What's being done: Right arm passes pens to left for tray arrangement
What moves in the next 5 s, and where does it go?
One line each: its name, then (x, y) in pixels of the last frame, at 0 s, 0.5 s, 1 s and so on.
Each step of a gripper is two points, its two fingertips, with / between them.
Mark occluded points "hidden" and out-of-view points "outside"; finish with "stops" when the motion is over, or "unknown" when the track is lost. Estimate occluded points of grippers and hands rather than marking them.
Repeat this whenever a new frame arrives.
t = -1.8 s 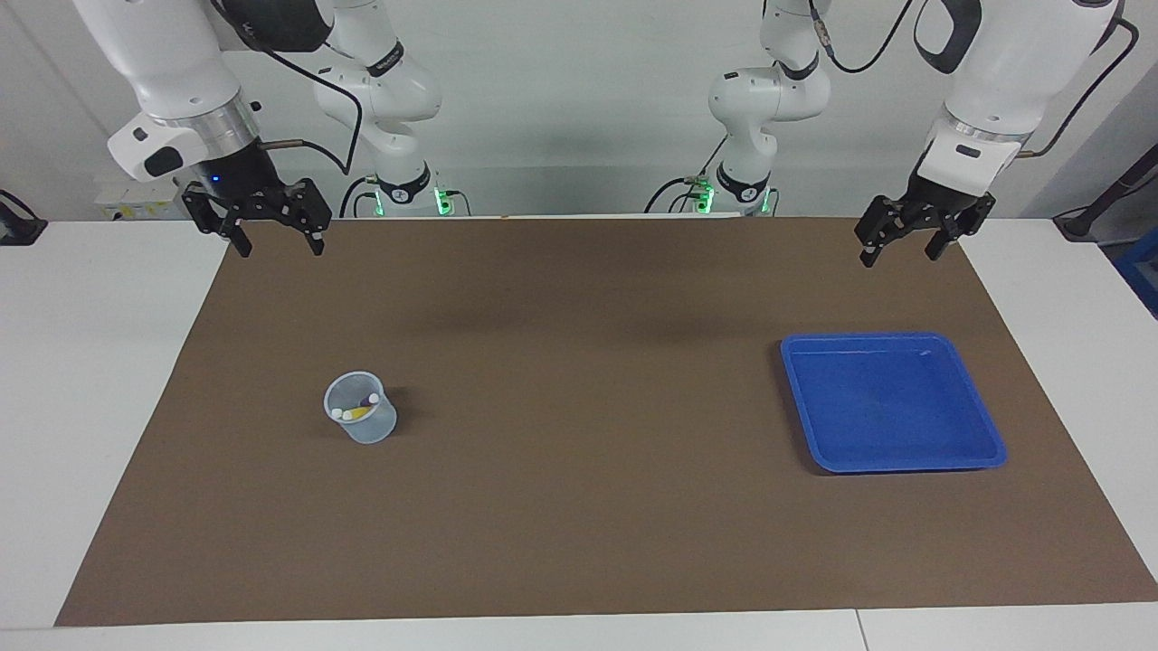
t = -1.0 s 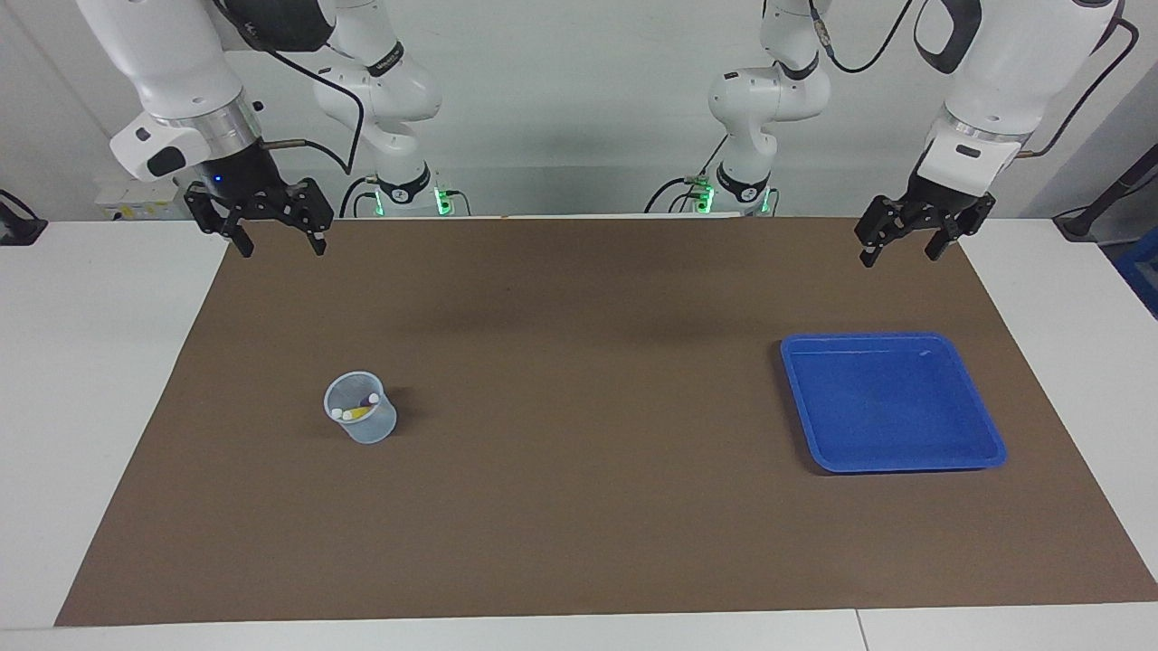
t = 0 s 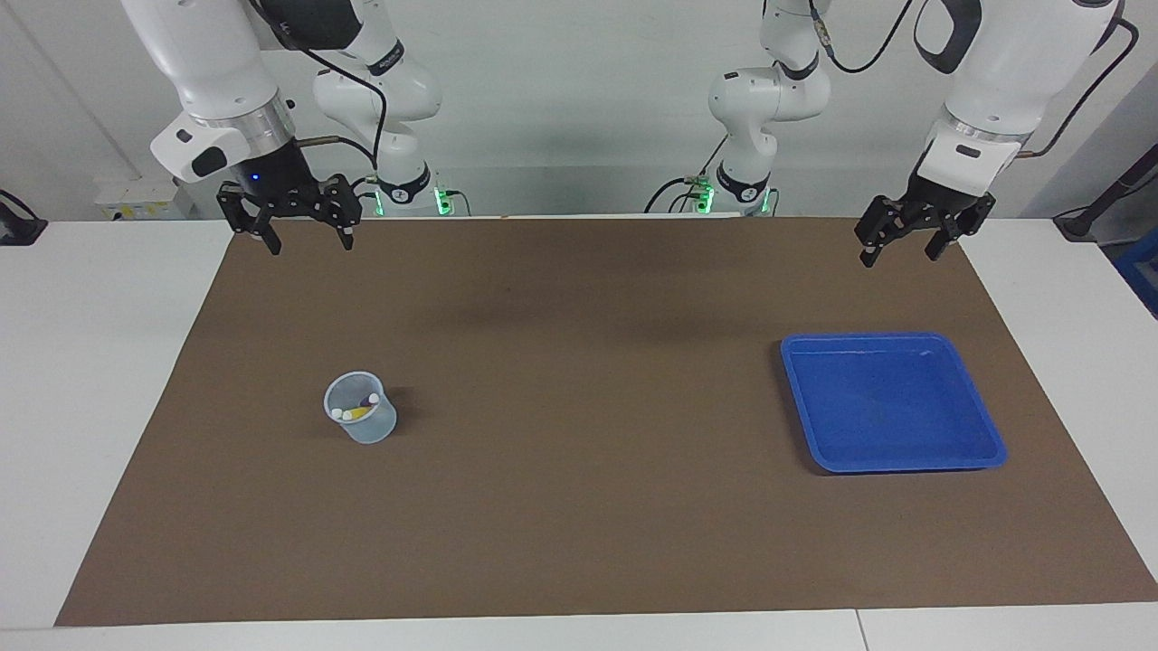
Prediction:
robot's right gripper: (280, 250)/(347, 246) (284, 250)/(350, 245) (280, 243)/(346, 239) (272, 240)/(339, 236) (272, 240)/(338, 236) (263, 239)/(330, 232) (254, 236)/(321, 229) (258, 261)/(324, 254) (268, 296)/(330, 290) (290, 322)/(349, 314) (293, 341)/(350, 323)

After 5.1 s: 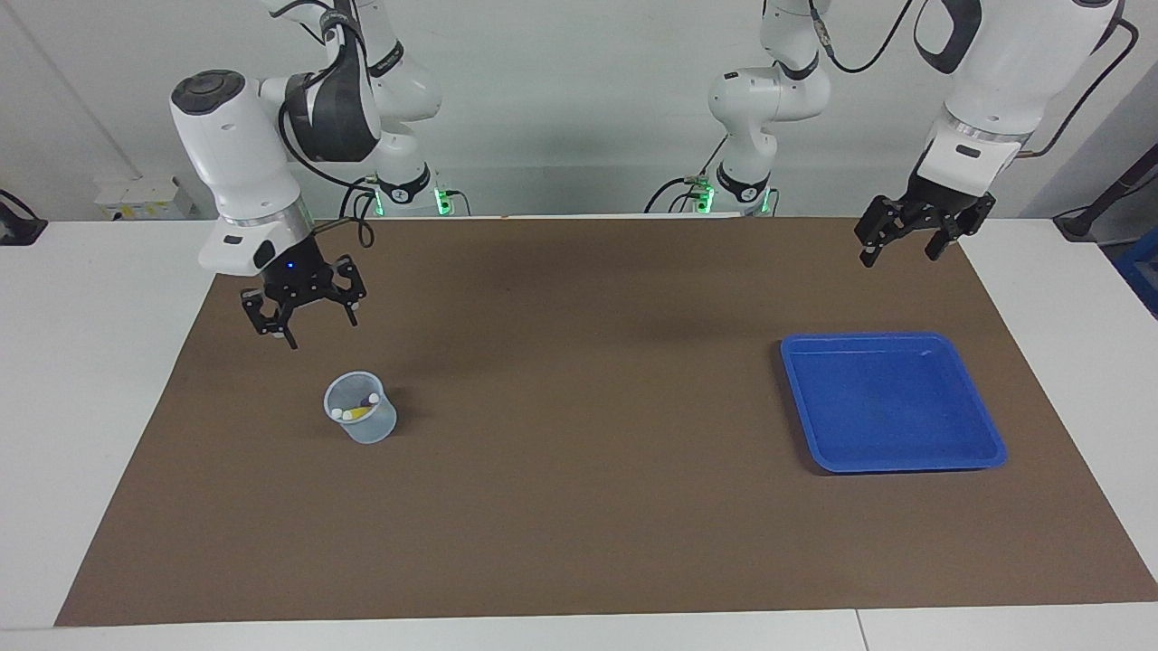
robot's right gripper: (297, 345)/(352, 324) (369, 385)/(399, 357) (366, 394)/(389, 374) (355, 391)/(387, 370) (370, 418)/(403, 399) (369, 413)/(400, 397) (365, 411)/(393, 398) (365, 411)/(389, 400) (368, 410)/(389, 401) (370, 408)/(386, 401) (364, 409)/(374, 404)

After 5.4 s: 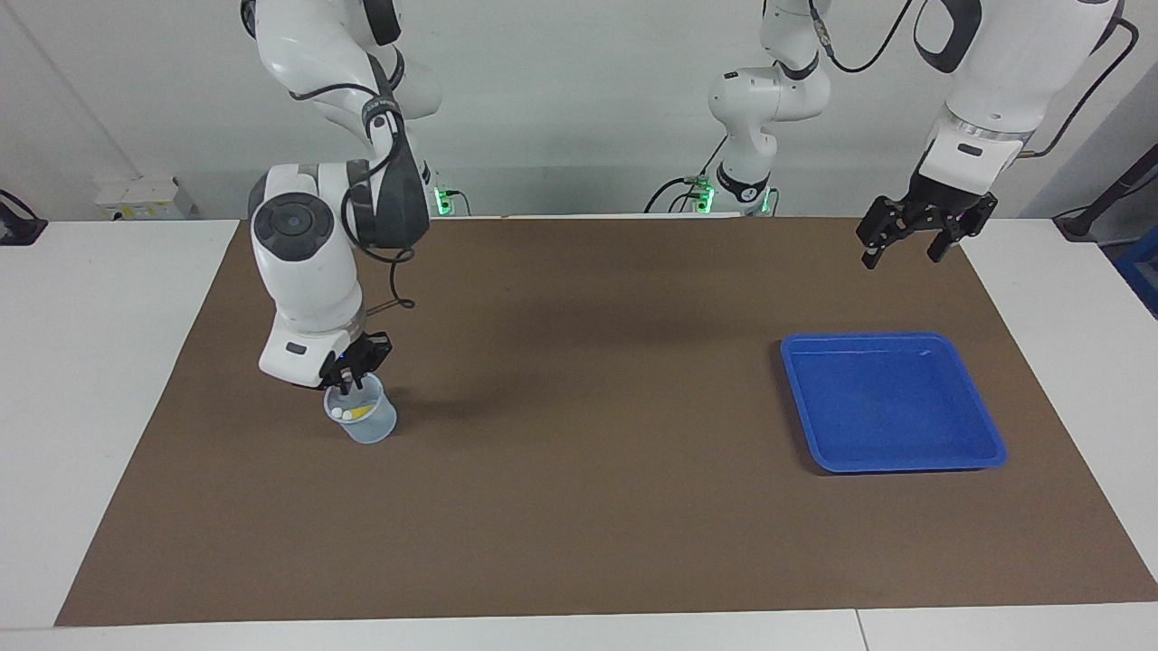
purple pen: (349, 391) (358, 364) (444, 363) (569, 360) (657, 346) (701, 348) (719, 358) (729, 360) (742, 353) (756, 340) (760, 337)
robot's left gripper: (872, 264)/(933, 257) (870, 265)/(930, 258) (869, 264)/(929, 257) (839, 252)/(886, 233) (809, 248)/(834, 217) (799, 261)/(795, 223) (801, 299)/(777, 263) (742, 316)/(718, 290) (754, 330)/(730, 306) (753, 340)/(732, 320) (759, 341)/(750, 333)
robot's right gripper: (346, 390)/(357, 386) (329, 359)/(342, 356) (404, 360)/(415, 358) (546, 358)/(554, 361) (626, 335)/(631, 341) (657, 342)/(659, 349) (678, 350)/(678, 358) (688, 352)/(688, 360) (699, 343)/(700, 351) (714, 331)/(715, 338) (718, 328)/(719, 336)

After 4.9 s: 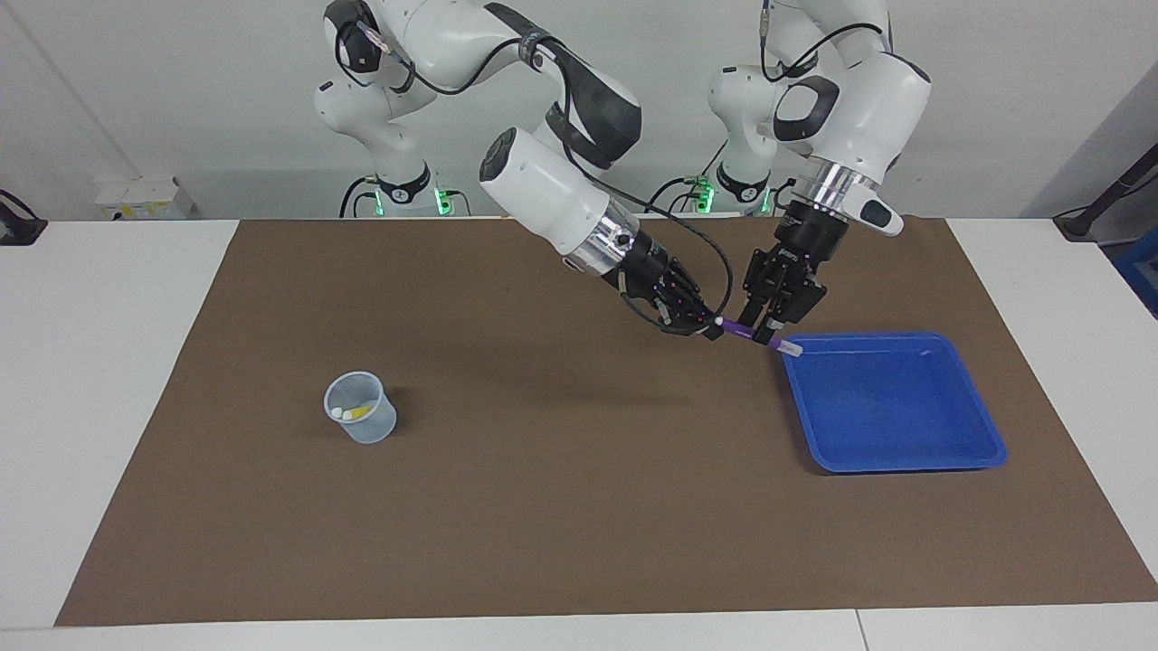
purple pen: (760, 336) (760, 338) (764, 337) (783, 332) (808, 326) (848, 336) (854, 350) (852, 381) (848, 403) (845, 412) (842, 414)
robot's left gripper: (763, 342)/(746, 328) (758, 340)/(752, 335) (758, 340)/(752, 335) (782, 333)/(779, 328) (799, 322)/(802, 319) (845, 332)/(852, 332) (846, 342)/(855, 343) (850, 368)/(859, 368) (843, 401)/(851, 400) (842, 409)/(850, 408) (832, 407)/(840, 407)
robot's right gripper: (718, 328)/(719, 335) (718, 329)/(719, 337) (718, 329)/(719, 337) (711, 320)/(715, 345) (669, 311)/(686, 332) (571, 295)/(597, 311) (453, 303)/(484, 311) (352, 323)/(386, 314) (305, 367)/(335, 340) (306, 399)/(325, 367) (326, 433)/(338, 401)

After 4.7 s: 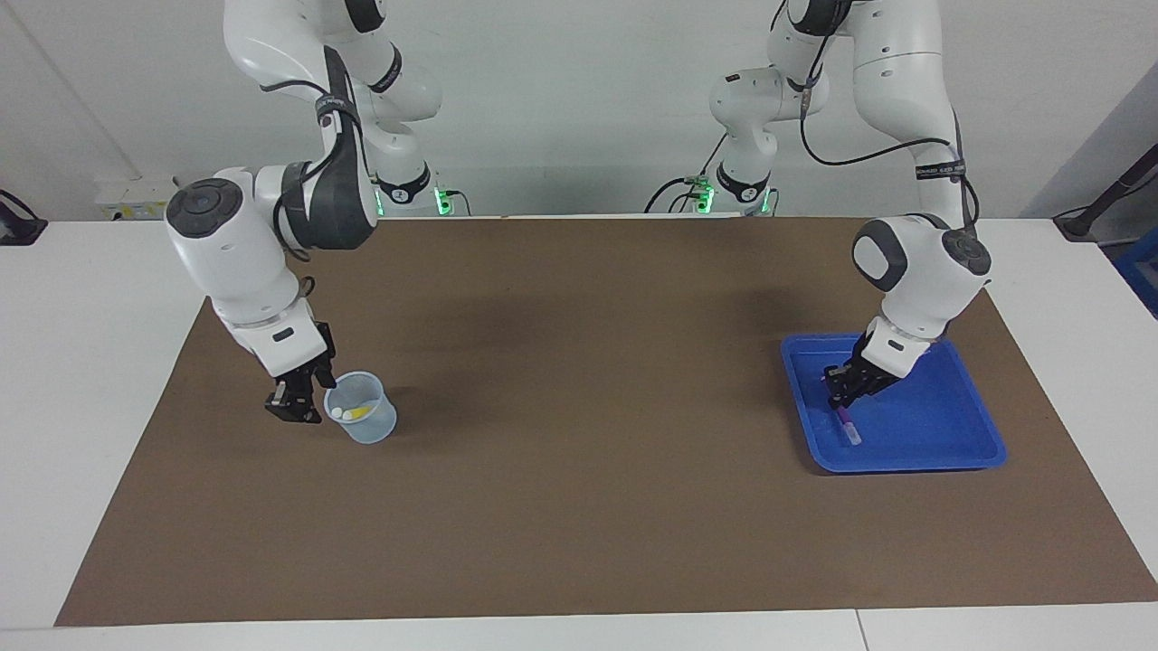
green pen: (353, 423) (353, 423) (353, 423) (353, 423) (353, 423) (353, 423) (353, 423) (354, 423) (350, 414) (334, 395) (325, 373)
robot's left gripper: (835, 407)/(843, 407) (832, 407)/(840, 407) (818, 404)/(857, 402) (818, 403)/(860, 401) (821, 405)/(864, 402) (826, 406)/(869, 404) (842, 407)/(886, 403) (821, 399)/(854, 382) (799, 397)/(831, 377) (793, 393)/(826, 373) (762, 377)/(787, 347)
robot's right gripper: (315, 421)/(330, 388) (338, 431)/(348, 399) (345, 430)/(354, 398) (340, 428)/(348, 399) (340, 426)/(347, 400) (340, 422)/(345, 405) (342, 416)/(344, 406) (344, 416)/(346, 406) (339, 412)/(342, 401) (318, 385)/(324, 375) (302, 356)/(313, 347)

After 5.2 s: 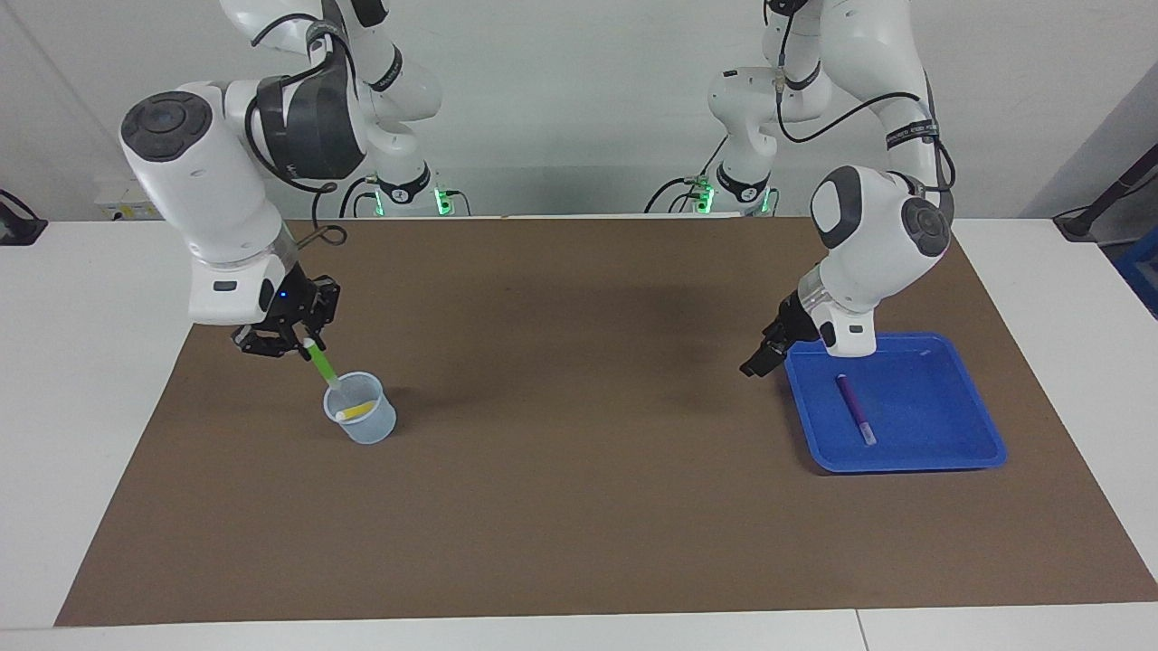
green pen: (324, 365) (436, 349) (539, 342) (608, 339) (637, 338) (644, 338) (644, 338) (645, 338) (646, 338) (648, 338) (673, 342)
robot's left gripper: (748, 373)/(767, 340) (720, 366)/(725, 326) (704, 361)/(698, 316) (681, 356)/(669, 307) (638, 353)/(627, 308) (663, 363)/(654, 326) (649, 357)/(644, 326) (648, 352)/(646, 340) (649, 351)/(647, 343) (650, 352)/(649, 344) (682, 356)/(684, 350)
robot's right gripper: (308, 356)/(320, 348) (421, 335)/(433, 331) (532, 326)/(543, 326) (597, 324)/(606, 326) (625, 323)/(635, 325) (630, 322)/(639, 324) (629, 323)/(638, 325) (630, 322)/(639, 324) (631, 322)/(640, 324) (613, 317)/(648, 325) (566, 316)/(619, 321)

